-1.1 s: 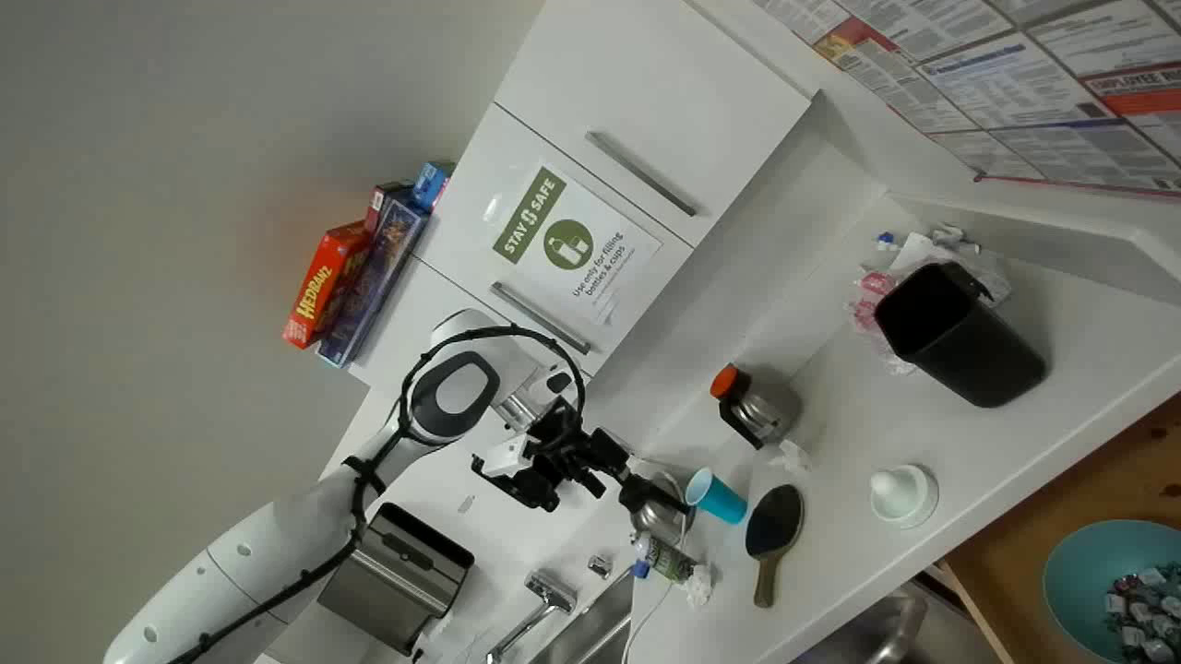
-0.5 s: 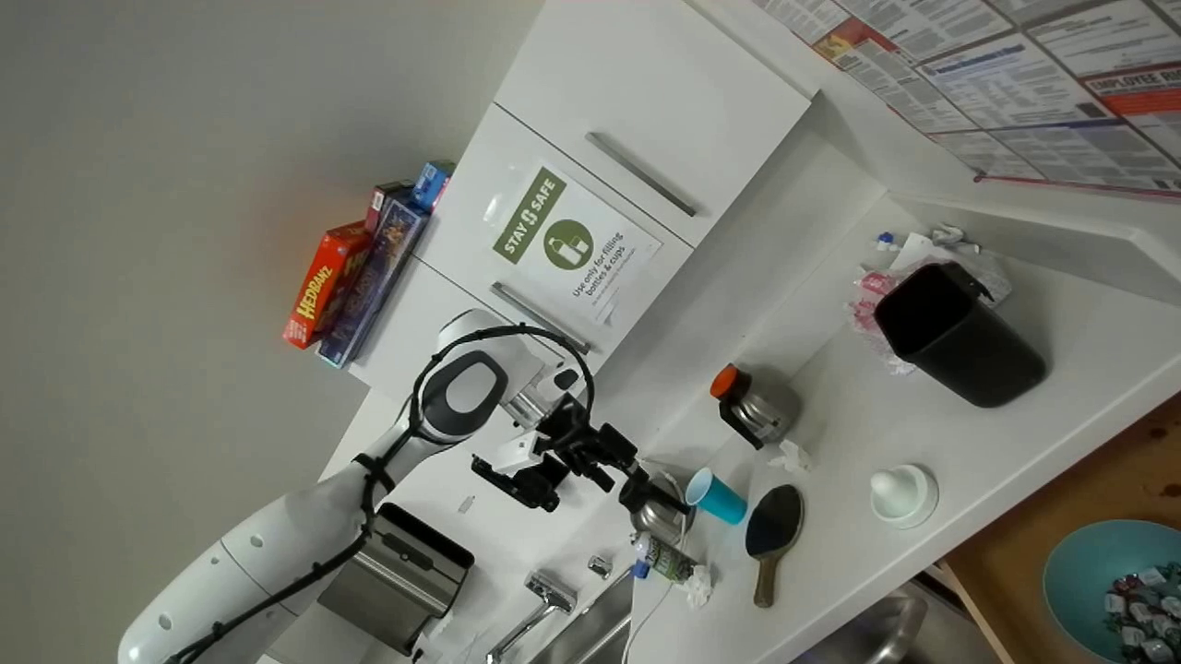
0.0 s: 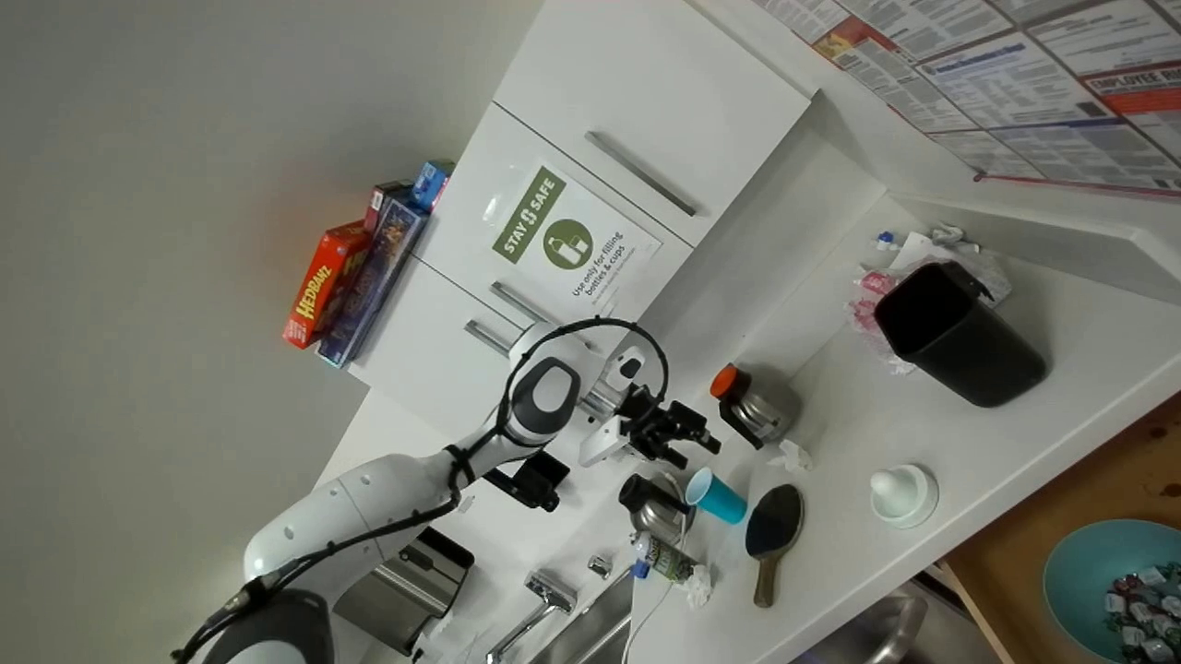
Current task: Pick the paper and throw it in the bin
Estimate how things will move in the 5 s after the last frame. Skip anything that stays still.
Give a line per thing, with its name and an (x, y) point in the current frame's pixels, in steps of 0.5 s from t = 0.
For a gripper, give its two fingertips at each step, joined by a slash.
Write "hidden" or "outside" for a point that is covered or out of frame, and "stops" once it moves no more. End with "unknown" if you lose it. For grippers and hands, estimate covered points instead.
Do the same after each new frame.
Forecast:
crumpled white paper: (792, 457) (792, 457) (792, 457) (792, 457) (792, 457) (792, 457) (792, 458) (792, 459) (795, 456) (795, 419) (821, 367)
gripper: (717, 449)/(686, 464) (745, 444)/(715, 462) (750, 440)/(719, 459) (760, 427)/(731, 450) (769, 425)/(742, 453) (781, 433)/(755, 462) (789, 451)/(769, 471) (784, 461)/(781, 464) (789, 456)/(789, 456) (782, 417)/(782, 417) (805, 362)/(805, 362)

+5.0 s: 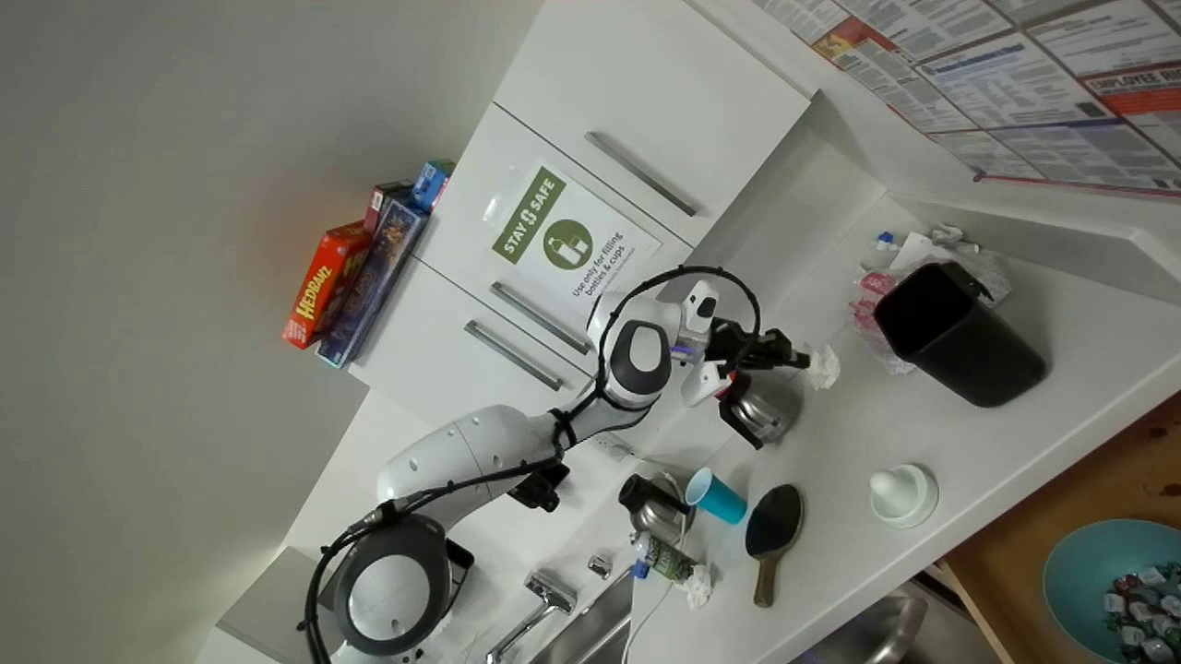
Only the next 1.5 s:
crumpled white paper: (821, 367) (849, 351) (878, 335) (901, 323)
gripper: (805, 362)/(805, 362) (851, 318)/(851, 318) (864, 313)/(864, 313) (866, 298)/(856, 301)

